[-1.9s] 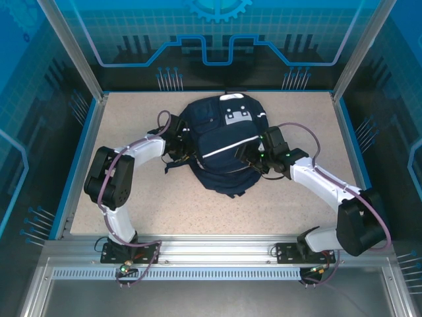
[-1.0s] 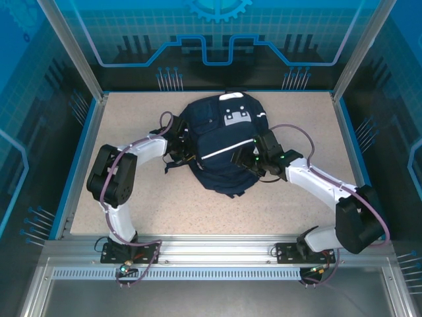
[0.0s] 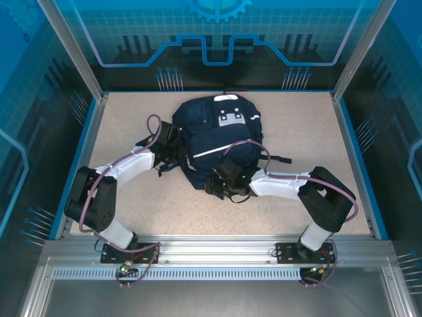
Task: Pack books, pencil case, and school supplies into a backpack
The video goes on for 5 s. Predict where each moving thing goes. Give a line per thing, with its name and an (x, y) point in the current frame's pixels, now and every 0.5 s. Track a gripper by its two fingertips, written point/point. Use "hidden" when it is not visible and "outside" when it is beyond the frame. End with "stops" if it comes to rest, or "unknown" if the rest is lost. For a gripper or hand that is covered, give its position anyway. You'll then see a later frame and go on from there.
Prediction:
navy blue backpack: (218, 143) (218, 140) (220, 138) (227, 135) (227, 135) (231, 138) (234, 140) (235, 141) (235, 141) (234, 141) (226, 140)
left gripper: (186, 157)/(184, 153) (186, 148)/(183, 142) (189, 140)/(185, 132) (200, 133)/(196, 126) (199, 134)/(195, 128) (204, 141)/(200, 135) (209, 146)/(205, 141) (208, 147)/(204, 142) (207, 148)/(203, 142) (205, 148)/(202, 142) (196, 143)/(192, 138)
right gripper: (206, 192)/(206, 183) (214, 187)/(215, 179) (225, 181)/(226, 175) (243, 174)/(244, 168) (244, 172)/(245, 165) (229, 173)/(231, 162) (210, 167)/(212, 160) (204, 161)/(207, 155) (202, 159)/(205, 153) (208, 163)/(212, 157) (215, 173)/(215, 164)

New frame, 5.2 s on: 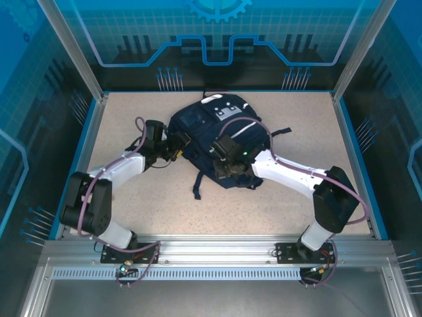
navy blue backpack: (222, 140) (214, 137) (214, 137) (214, 137) (213, 139) (211, 140) (206, 141) (201, 142) (200, 142) (199, 143) (198, 145)
left gripper: (191, 140)/(187, 135) (192, 147)/(187, 141) (193, 149)/(189, 143) (196, 151)/(191, 145) (191, 151)/(186, 146) (186, 152)/(182, 146) (181, 154)/(177, 148) (177, 155)/(172, 150) (176, 160)/(171, 154) (175, 163)/(171, 157) (174, 165)/(170, 160)
right gripper: (217, 177)/(214, 166) (205, 172)/(202, 162) (204, 172)/(201, 162) (204, 174)/(201, 164) (217, 171)/(214, 161) (224, 170)/(220, 160) (206, 172)/(202, 163) (189, 174)/(184, 166) (196, 179)/(192, 170) (210, 169)/(206, 160) (223, 155)/(220, 147)

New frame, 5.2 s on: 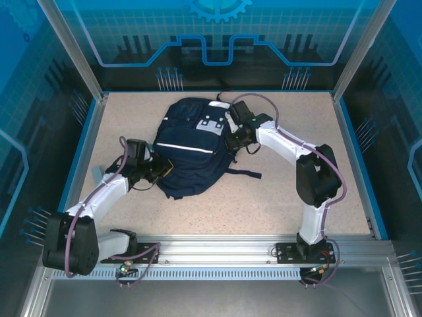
navy blue backpack: (197, 146) (196, 147) (196, 147) (197, 147) (197, 147) (197, 147) (197, 147) (198, 147) (204, 146) (212, 144) (214, 143)
left gripper: (173, 166)/(169, 160) (174, 162)/(170, 155) (174, 157)/(169, 150) (176, 155)/(172, 148) (179, 156)/(175, 148) (181, 156)/(177, 148) (185, 156)/(181, 148) (190, 157)/(186, 150) (193, 158)/(189, 152) (197, 158)/(193, 151) (204, 158)/(200, 149)
right gripper: (229, 149)/(226, 142) (218, 152)/(215, 142) (208, 157)/(204, 148) (207, 164)/(203, 155) (209, 171)/(203, 163) (210, 175)/(204, 169) (212, 174)/(206, 169) (214, 174)/(208, 168) (209, 181)/(203, 174) (201, 185)/(197, 176) (205, 180)/(204, 169)

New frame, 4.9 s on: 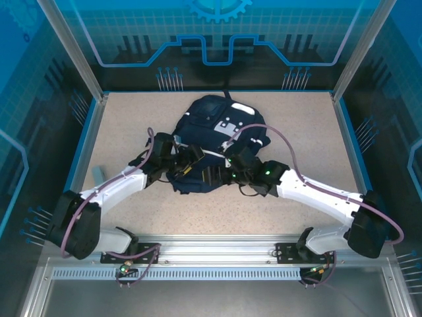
navy blue backpack: (214, 143) (214, 143) (213, 143) (213, 143) (213, 143) (213, 143) (213, 143) (214, 145) (220, 151) (226, 157) (228, 159)
left gripper: (204, 156)/(199, 147) (207, 165)/(204, 155) (210, 174)/(210, 164) (214, 177)/(215, 167) (213, 178)/(215, 168) (212, 178)/(214, 169) (210, 179)/(213, 170) (210, 179)/(212, 170) (220, 180)/(223, 171) (231, 182)/(234, 173) (235, 183)/(238, 173)
right gripper: (204, 182)/(203, 170) (208, 172)/(208, 161) (211, 162)/(213, 153) (213, 157)/(216, 148) (213, 159)/(216, 150) (214, 161)/(216, 152) (215, 161)/(218, 154) (220, 162)/(223, 155) (231, 162)/(235, 154) (243, 161)/(247, 154) (248, 163)/(253, 156)

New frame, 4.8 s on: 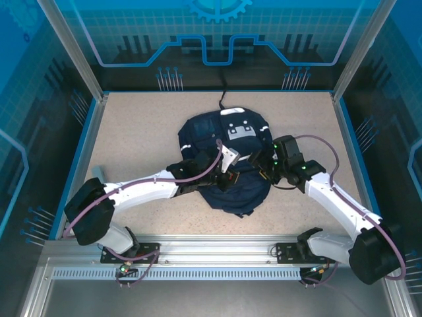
navy blue backpack: (228, 159) (228, 158) (228, 156) (229, 153) (230, 148) stops
light blue stapler: (102, 185) (102, 185) (102, 185) (102, 185) hidden (102, 185) (102, 185) (102, 185) (102, 185) (108, 182) (123, 176)
left gripper: (235, 183)/(239, 173) (230, 182)/(233, 173) (211, 179)/(213, 172) (203, 173)/(204, 167) (199, 162)/(200, 156) (183, 152)/(181, 140) (153, 158)/(155, 148) (135, 164)/(140, 158) (120, 165)/(126, 158) (113, 168)/(120, 159) (125, 169)/(133, 161)
right gripper: (247, 161)/(252, 153) (250, 165)/(254, 158) (252, 164)/(256, 157) (250, 162)/(255, 156) (244, 160)/(248, 153) (244, 157)/(248, 149) (248, 157)/(251, 147) (247, 158)/(249, 148) (239, 158)/(242, 147) (233, 157)/(235, 146) (233, 158)/(235, 147)

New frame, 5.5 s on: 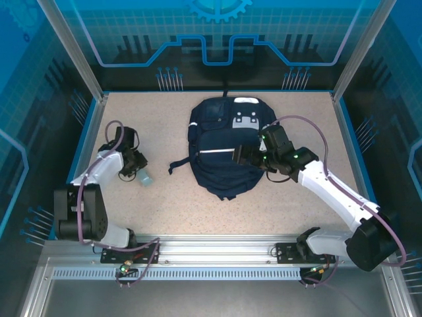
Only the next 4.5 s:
light blue stapler: (138, 169) (158, 179) (177, 190) (177, 190) (177, 190) (177, 190) (185, 188) (222, 168) (258, 154) (280, 155)
left gripper: (136, 170)/(146, 163) (156, 178)/(169, 170) (175, 185)/(191, 178) (165, 174)/(173, 165) (156, 162)/(154, 152) (146, 151)/(136, 139) (147, 149)/(137, 138) (183, 154)/(179, 141) (219, 164)/(222, 151) (234, 176)/(243, 168)
right gripper: (233, 160)/(235, 149) (231, 166)/(232, 155) (229, 172)/(229, 160) (209, 180)/(214, 170) (190, 188)/(199, 180) (170, 196)/(184, 190) (177, 195)/(191, 189) (218, 174)/(224, 164) (256, 157)/(259, 146) (278, 157)/(282, 147)

